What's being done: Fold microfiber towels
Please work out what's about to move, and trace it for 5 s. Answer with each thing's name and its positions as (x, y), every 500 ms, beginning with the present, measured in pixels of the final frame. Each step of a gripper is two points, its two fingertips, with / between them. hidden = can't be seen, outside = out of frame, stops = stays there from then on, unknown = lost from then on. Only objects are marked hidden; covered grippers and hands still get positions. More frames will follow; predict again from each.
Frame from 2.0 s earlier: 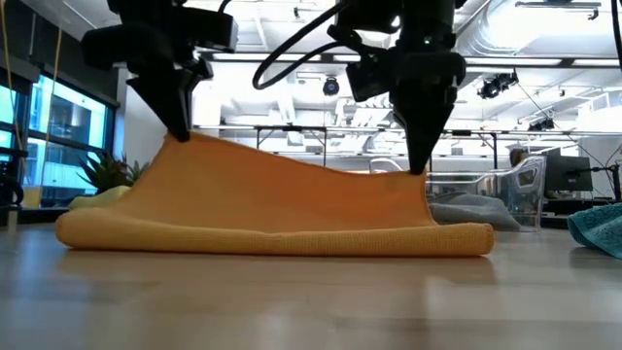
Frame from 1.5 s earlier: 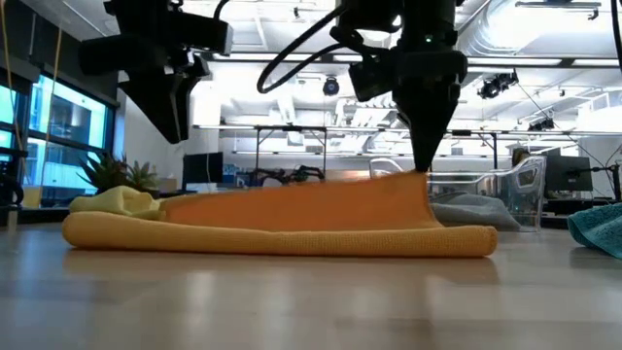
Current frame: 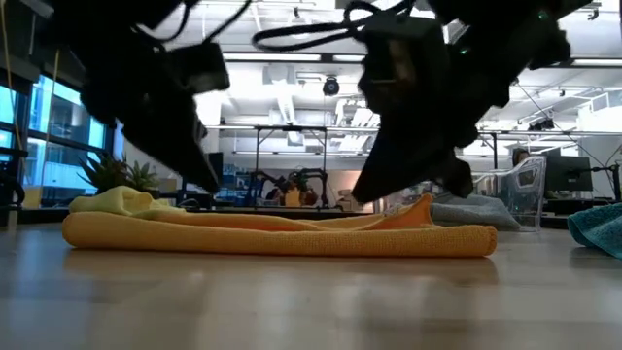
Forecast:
orange microfiber towel: (280, 231) (295, 233) (314, 236) (319, 236) (322, 236) (322, 236) (323, 236) (323, 236) (313, 234) (298, 233) (296, 233)
robot's left gripper: (219, 194)/(219, 194) (242, 232)/(242, 232) (259, 214)/(259, 214) (273, 127)/(273, 127) (247, 147)/(247, 147) (256, 220)/(256, 220) (260, 220)/(260, 220) (254, 249)/(254, 249) (242, 248)/(242, 248) (224, 247)/(224, 247) (228, 244)/(228, 244)
robot's right gripper: (357, 199)/(357, 199) (380, 238)/(380, 238) (418, 256)/(418, 256) (427, 259)/(427, 259) (424, 258)/(424, 258) (420, 253)/(420, 253) (410, 195)/(410, 195) (371, 220)/(371, 220) (388, 232)/(388, 232) (362, 169)/(362, 169) (299, 210)/(299, 210)

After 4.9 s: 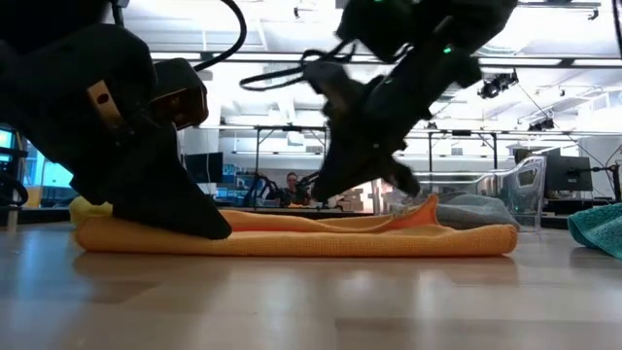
orange microfiber towel: (296, 233) (296, 233) (296, 232) (295, 231) (295, 231) (294, 234) (286, 235) (279, 235) (278, 235) (278, 235) (287, 228)
robot's left gripper: (229, 243)/(229, 243) (226, 245)/(226, 245) (222, 248)/(222, 248) (220, 249)/(220, 249) (221, 249)/(221, 249) (220, 250)/(220, 250) (182, 265)/(182, 265) (176, 233)/(176, 233) (198, 217)/(198, 217) (293, 190)/(293, 190) (285, 211)/(285, 211)
robot's right gripper: (314, 198)/(314, 198) (298, 228)/(298, 228) (300, 186)/(300, 186) (327, 114)/(327, 114) (356, 216)/(356, 216) (378, 198)/(378, 198) (435, 178)/(435, 178) (430, 193)/(431, 194) (393, 218)/(410, 228) (390, 228)/(396, 232) (398, 198)/(399, 199)

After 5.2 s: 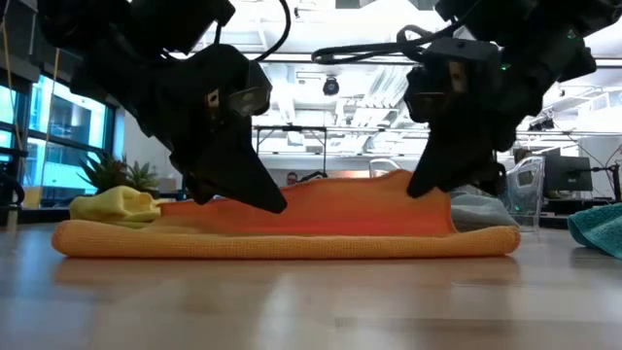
robot's right gripper: (409, 195)/(411, 200) (420, 182)/(444, 202) (407, 224)/(441, 245) (371, 193)/(401, 222) (372, 149)/(396, 184) (412, 199)/(445, 221) (389, 219)/(424, 244) (378, 209)/(399, 226) (401, 226)/(419, 238) (442, 223)/(461, 232) (412, 216)/(441, 235)

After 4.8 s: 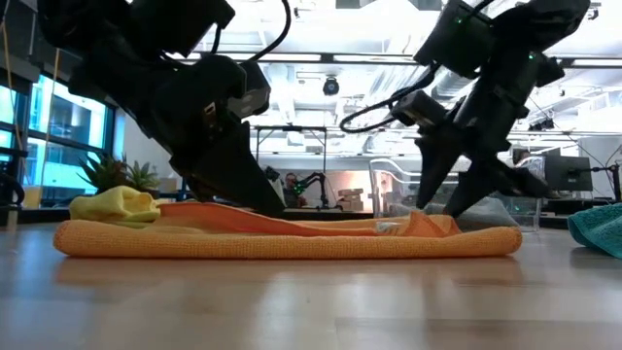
robot's left gripper: (283, 214)/(283, 214) (283, 214)/(283, 214) (283, 214)/(283, 214) (284, 213)/(284, 213) (284, 213)/(284, 213) (284, 213)/(284, 213) (284, 213)/(284, 213) (284, 213)/(284, 213) (285, 212)/(285, 212) (276, 75)/(276, 75) (231, 120)/(231, 120)
robot's right gripper: (421, 209)/(441, 222) (396, 210)/(433, 236) (368, 184)/(394, 210) (364, 206)/(389, 230) (349, 197)/(370, 219) (333, 166)/(348, 195) (328, 131)/(338, 160) (369, 146)/(384, 166) (393, 151)/(406, 172) (386, 166)/(386, 166) (392, 215)/(392, 215)

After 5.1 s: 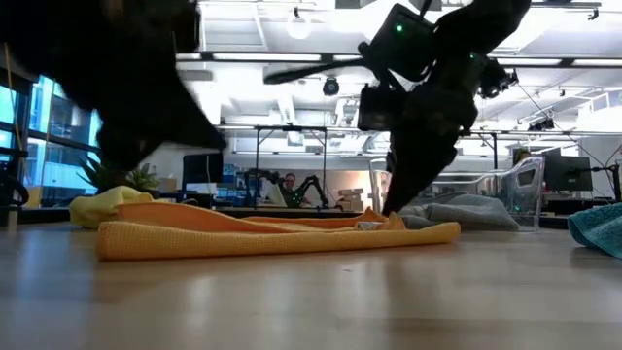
robot's left gripper: (232, 155)/(232, 155) (240, 240)/(240, 240) (244, 244)/(244, 244) (236, 248)/(236, 248) (215, 252)/(215, 252) (188, 215)/(188, 215) (203, 216)/(203, 216) (205, 229)/(205, 229) stops
robot's right gripper: (388, 216)/(388, 216) (339, 196)/(339, 196) (321, 131)/(321, 131) (381, 211)/(381, 211) (433, 242)/(433, 242) (454, 212)/(454, 212) (405, 201)/(405, 201) (404, 235)/(404, 235) (418, 232)/(418, 232) (426, 163)/(426, 163) (422, 146)/(419, 153)

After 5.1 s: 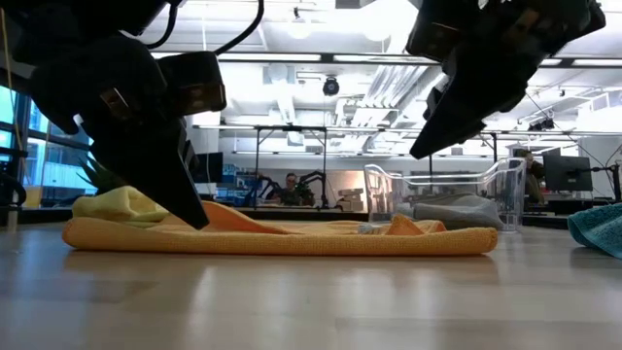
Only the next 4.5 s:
robot's right gripper: (421, 146)/(414, 156) (428, 140)/(411, 160) (427, 137)/(404, 154) (423, 129)/(398, 145) (440, 181)/(402, 182) (405, 226)/(386, 221) (402, 229)/(399, 228) (373, 173)/(373, 173) (388, 176)/(388, 176) (404, 187)/(404, 187)

